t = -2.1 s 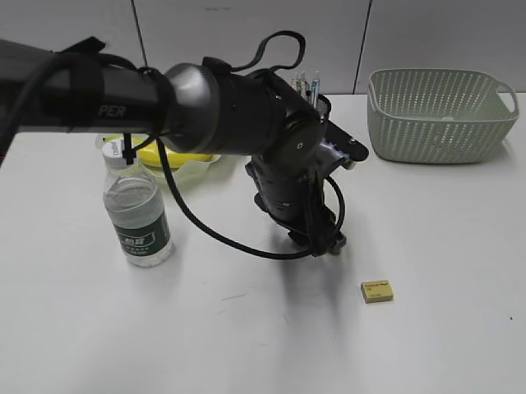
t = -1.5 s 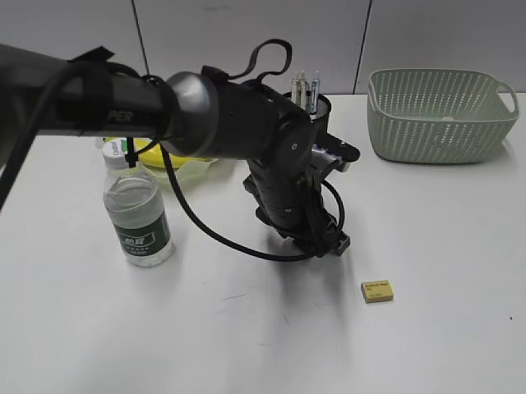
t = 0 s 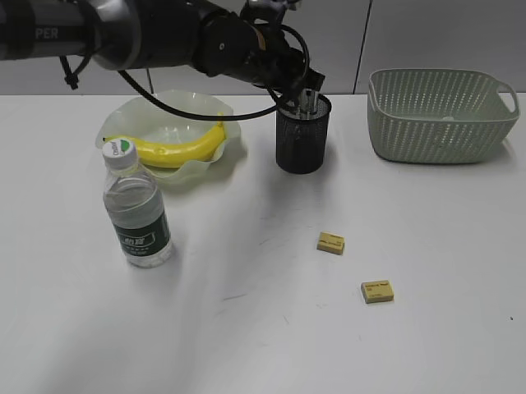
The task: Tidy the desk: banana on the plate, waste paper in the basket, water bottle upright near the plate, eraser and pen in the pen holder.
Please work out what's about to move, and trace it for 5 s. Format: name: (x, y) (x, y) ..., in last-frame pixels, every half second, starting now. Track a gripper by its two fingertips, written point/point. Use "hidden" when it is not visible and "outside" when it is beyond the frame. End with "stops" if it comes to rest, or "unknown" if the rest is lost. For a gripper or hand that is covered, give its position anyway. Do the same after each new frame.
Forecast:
robot's left gripper: (287, 73)/(300, 78) (273, 55)/(298, 63) (125, 46)/(151, 56) outside outside stops
robot's right gripper: outside outside outside outside outside (524, 208)/outside (368, 265)/(397, 247) (359, 294)/(390, 280) (356, 260)/(377, 251) (302, 59)/(322, 53) (291, 95)/(324, 86)

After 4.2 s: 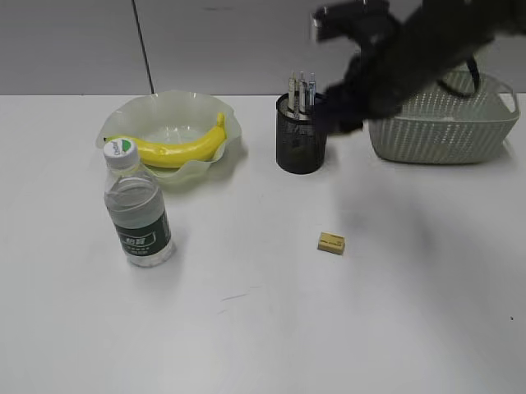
robot's left gripper: outside outside outside outside outside (273, 128)/(293, 145) (322, 205)/(360, 224) (312, 234)/(344, 248) (328, 178)/(347, 186) (288, 76)/(307, 79) (289, 73)/(322, 76)
robot's right gripper: (328, 136)/(349, 128) (294, 85)/(313, 79) (306, 74)/(343, 63) (479, 209)/(518, 189) outside outside stops

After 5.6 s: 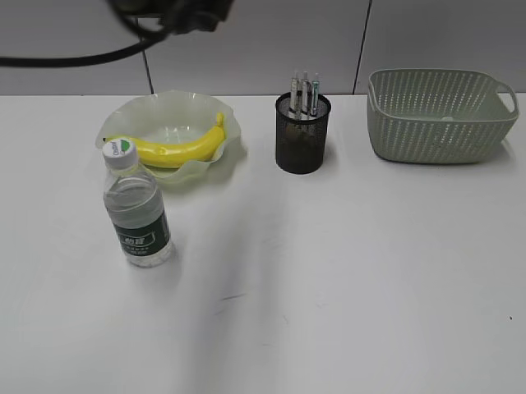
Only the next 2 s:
robot's left gripper: (175, 9)/(204, 19) outside outside stops

